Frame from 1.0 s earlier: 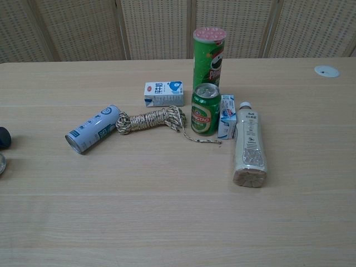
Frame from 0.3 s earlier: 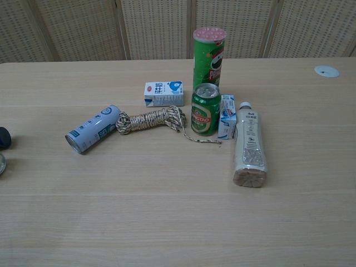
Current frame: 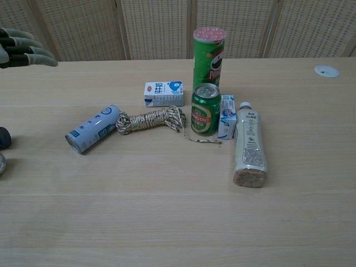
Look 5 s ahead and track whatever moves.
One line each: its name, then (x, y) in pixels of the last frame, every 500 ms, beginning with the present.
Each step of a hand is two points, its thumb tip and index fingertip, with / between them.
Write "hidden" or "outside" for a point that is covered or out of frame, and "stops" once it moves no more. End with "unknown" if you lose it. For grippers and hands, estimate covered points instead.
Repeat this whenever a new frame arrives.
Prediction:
light blue drink can: (93, 129) (93, 129) (93, 129) (96, 130) (103, 128) (104, 127) (105, 127) (106, 127) (105, 127) (101, 127) (93, 122)
bundle of braided rope: (151, 120) (151, 120) (151, 120) (151, 120) (152, 120) (154, 120) (154, 120) (157, 119) (162, 118) (158, 117) (150, 115)
five-fingered robot hand: (0, 97)/(57, 64) (37, 111)/(94, 80) (63, 123)/(118, 98) (72, 135)/(128, 117) (75, 137)/(130, 117) (55, 140)/(112, 120) (57, 144)/(114, 125) (70, 144)/(127, 127) (83, 145)/(139, 130) (82, 143)/(129, 129) (83, 139)/(110, 126)

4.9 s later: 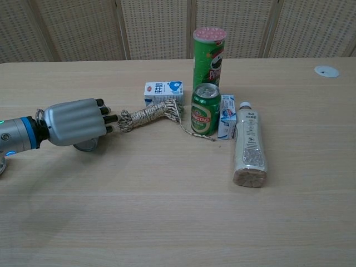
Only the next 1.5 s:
light blue drink can: (95, 126) (87, 106) (89, 83) (95, 58)
five-fingered robot hand: (83, 143)/(111, 130) (82, 120)/(106, 104) (72, 85)/(98, 64) (77, 61)/(101, 38)

